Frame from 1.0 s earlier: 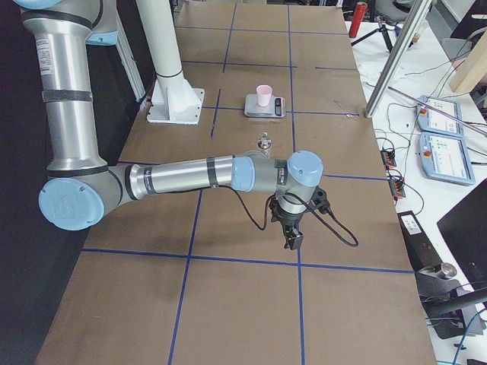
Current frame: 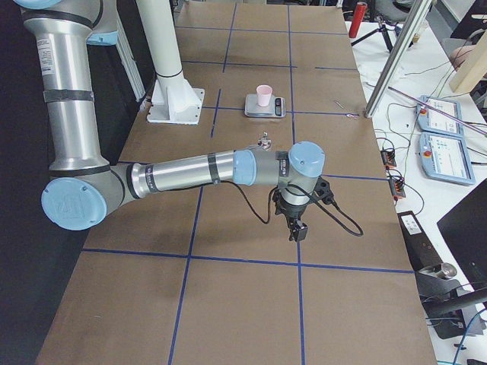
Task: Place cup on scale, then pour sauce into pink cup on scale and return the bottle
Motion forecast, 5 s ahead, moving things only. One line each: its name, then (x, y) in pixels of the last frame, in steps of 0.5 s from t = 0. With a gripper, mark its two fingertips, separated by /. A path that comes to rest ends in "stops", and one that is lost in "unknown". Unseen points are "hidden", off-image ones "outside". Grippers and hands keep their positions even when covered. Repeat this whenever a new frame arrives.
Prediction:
robot's right gripper: (278, 215)/(292, 238) (274, 215)/(287, 239) (271, 217)/(283, 241) (269, 216)/(281, 240) (271, 216)/(282, 240) (277, 213)/(280, 239) (276, 215)/(277, 241) (276, 215)/(278, 241) stops

